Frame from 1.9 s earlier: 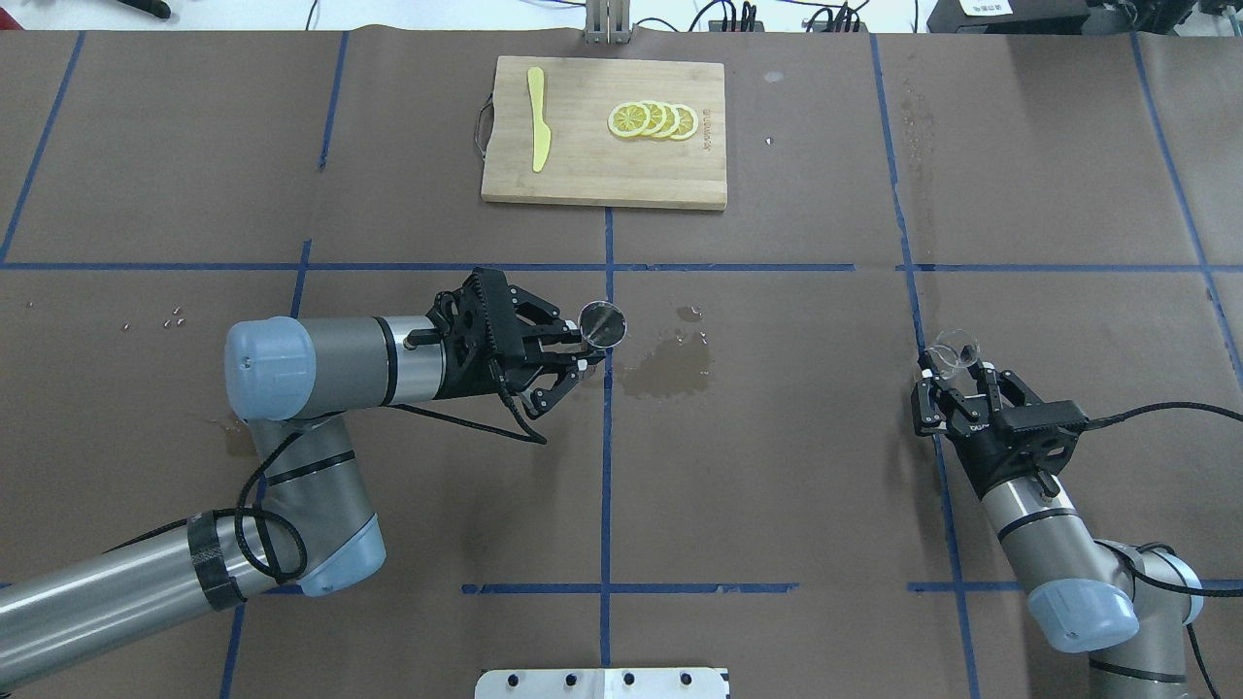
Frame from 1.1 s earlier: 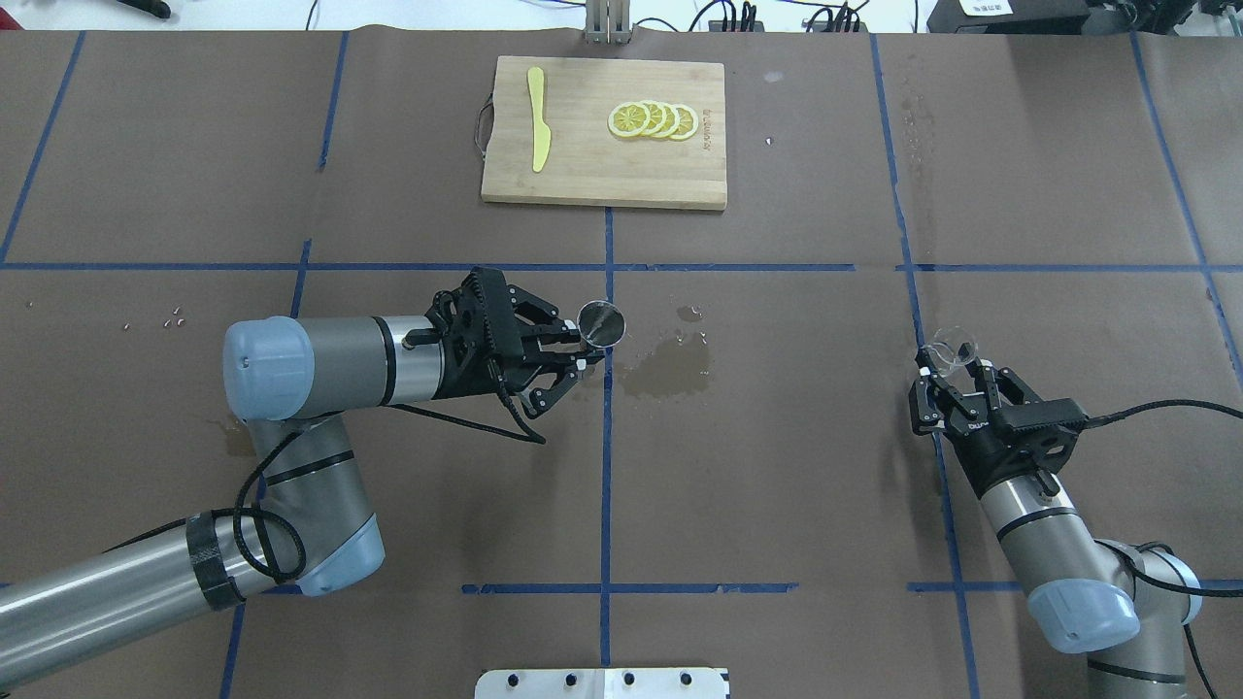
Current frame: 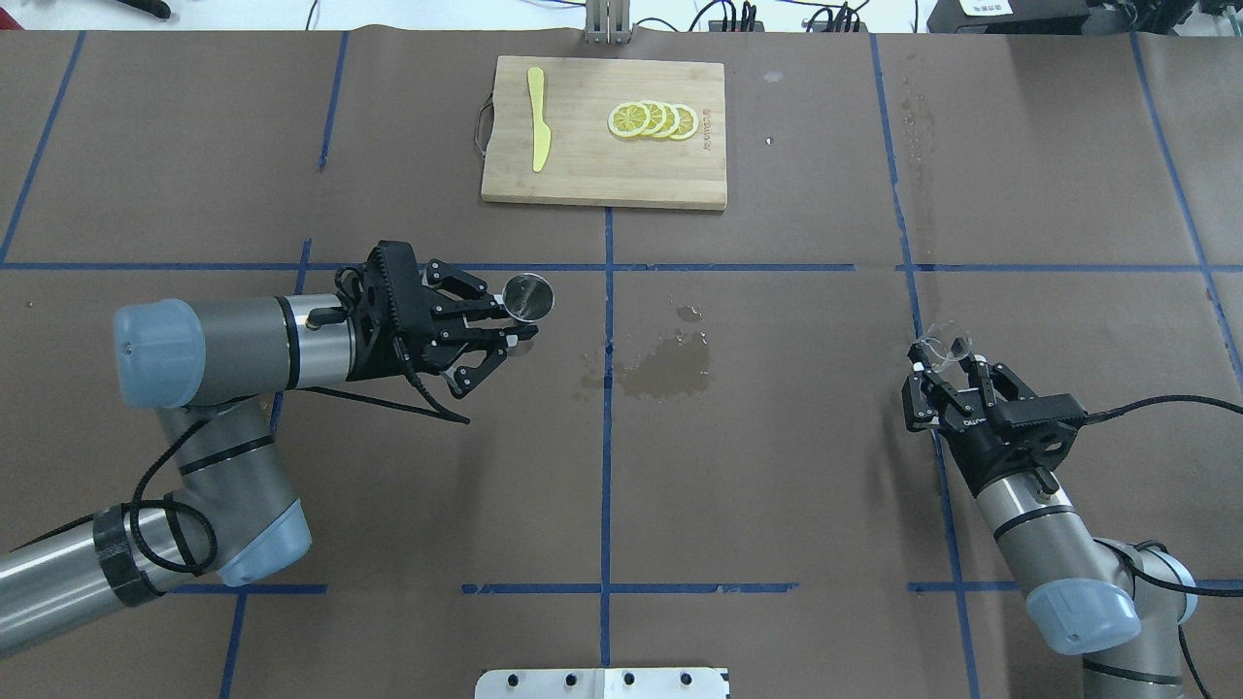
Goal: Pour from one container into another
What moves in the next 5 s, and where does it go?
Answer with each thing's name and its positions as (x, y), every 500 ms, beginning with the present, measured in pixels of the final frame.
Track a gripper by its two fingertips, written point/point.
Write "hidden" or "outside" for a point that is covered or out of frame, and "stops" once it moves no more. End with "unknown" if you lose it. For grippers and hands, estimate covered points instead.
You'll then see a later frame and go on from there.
steel double jigger: (528, 309) (411, 303) (281, 299) (152, 291) (103, 281) (124, 316) (140, 339) (174, 382) (190, 392) (205, 402) (220, 412)
robot's left gripper: (528, 312)/(534, 330) (407, 297)/(413, 315) (272, 309)/(279, 326) (167, 280)/(178, 295) (117, 275)/(131, 286) (145, 317)/(158, 326) (157, 346)/(171, 353) (187, 378)/(201, 384) (206, 388)/(221, 394) (216, 395)/(231, 401) (230, 407)/(244, 413)

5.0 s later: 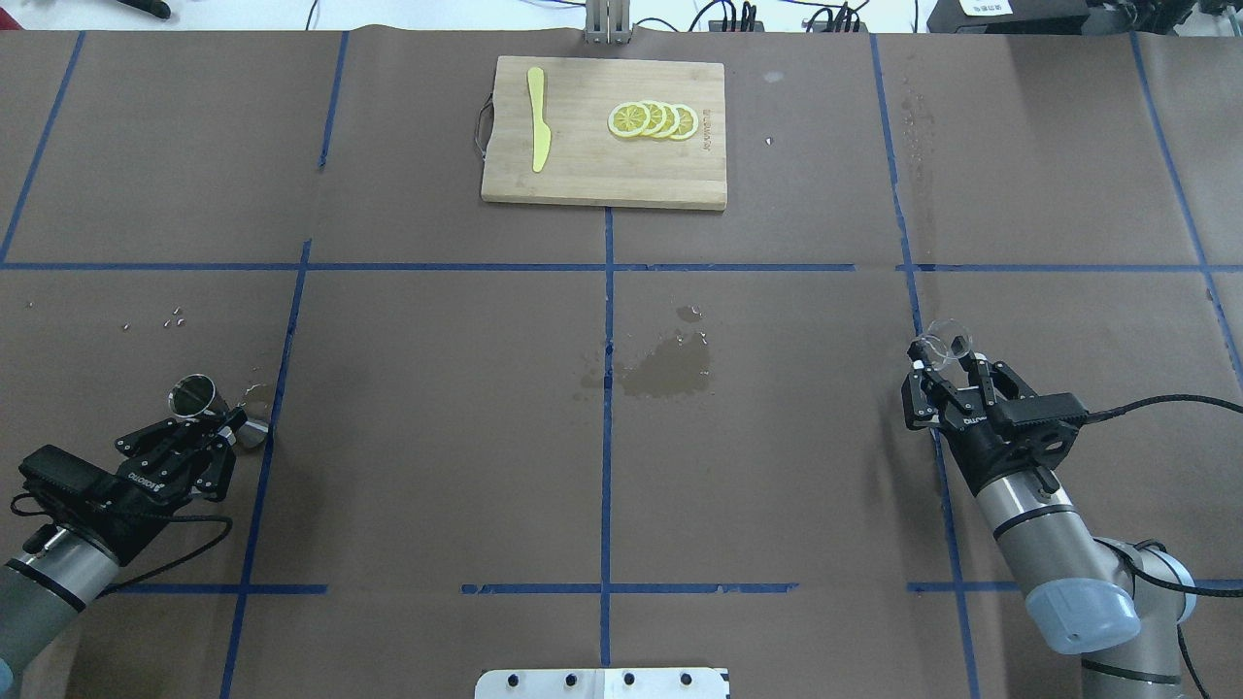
robot's left gripper: (230, 407)/(244, 413) (231, 410)/(245, 417) (231, 411)/(245, 417) (228, 407)/(244, 414) (221, 404)/(248, 416) (198, 399)/(257, 423) (186, 386)/(251, 410) (158, 377)/(221, 402) (137, 364)/(199, 403) (86, 309)/(141, 364) outside/(19, 307)

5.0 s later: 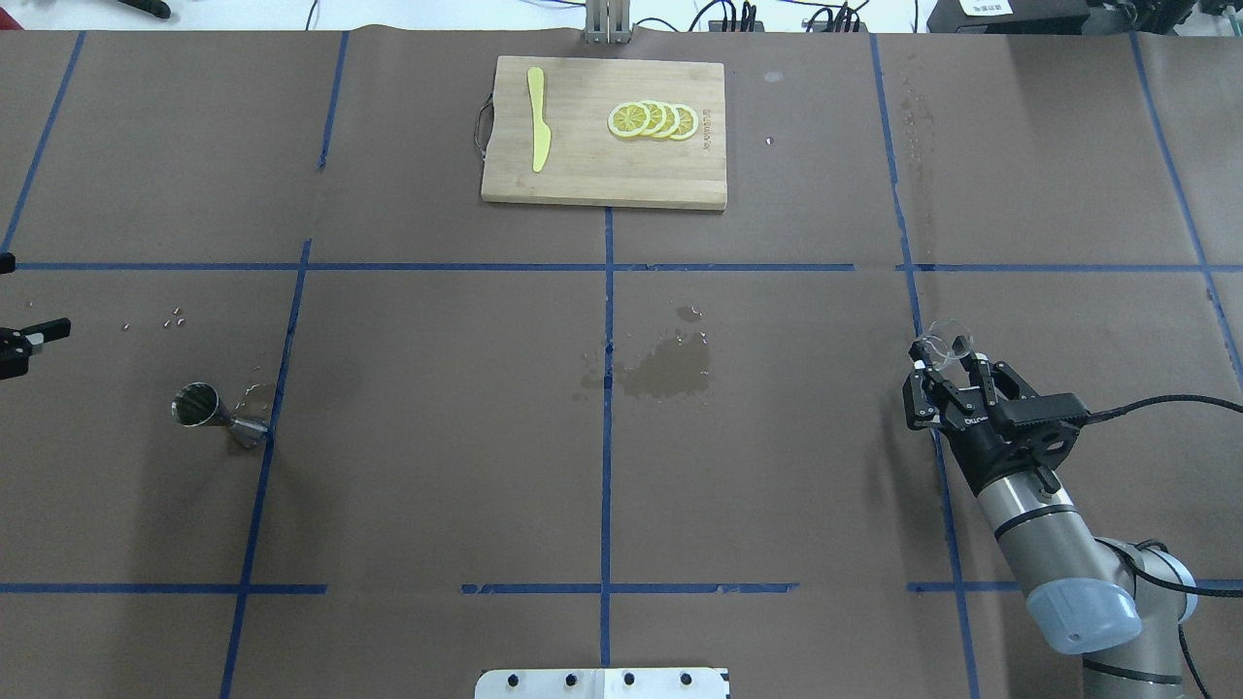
small clear glass cup: (944, 349) (944, 349) (944, 349) (944, 349) (946, 349) (962, 352) (972, 355) (969, 370) (967, 377) stops
robot's left gripper: outside/(27, 310) outside outside outside outside stops
robot's right gripper: (915, 343)/(954, 339) (916, 344)/(954, 339) (916, 344)/(955, 339) (916, 344)/(955, 339) (916, 343)/(955, 339) (933, 345)/(972, 341) (944, 347)/(983, 343) (941, 365)/(979, 360) (937, 372)/(975, 367) (934, 374)/(975, 369) (921, 384)/(990, 374)

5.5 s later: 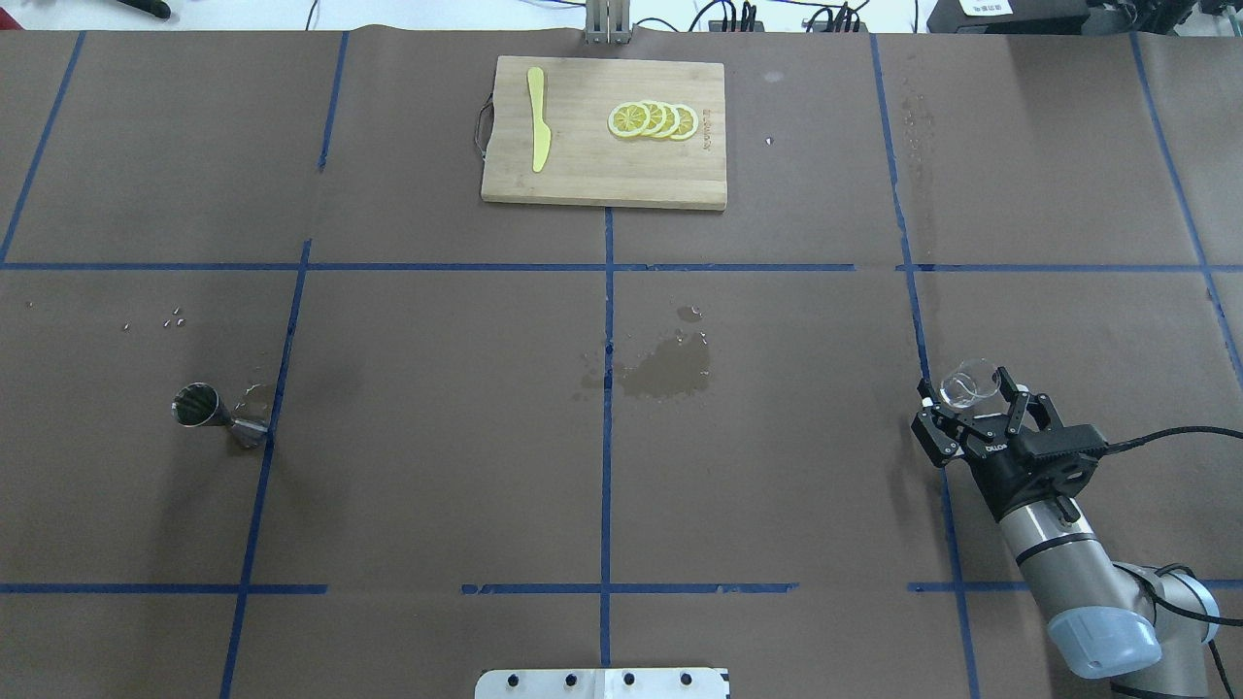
robot's right gripper: (923, 379)/(993, 370) (950, 354)/(1023, 344) (971, 311)/(1045, 299) (1000, 274)/(1077, 263) (1161, 264)/(1232, 246) outside outside outside outside stops

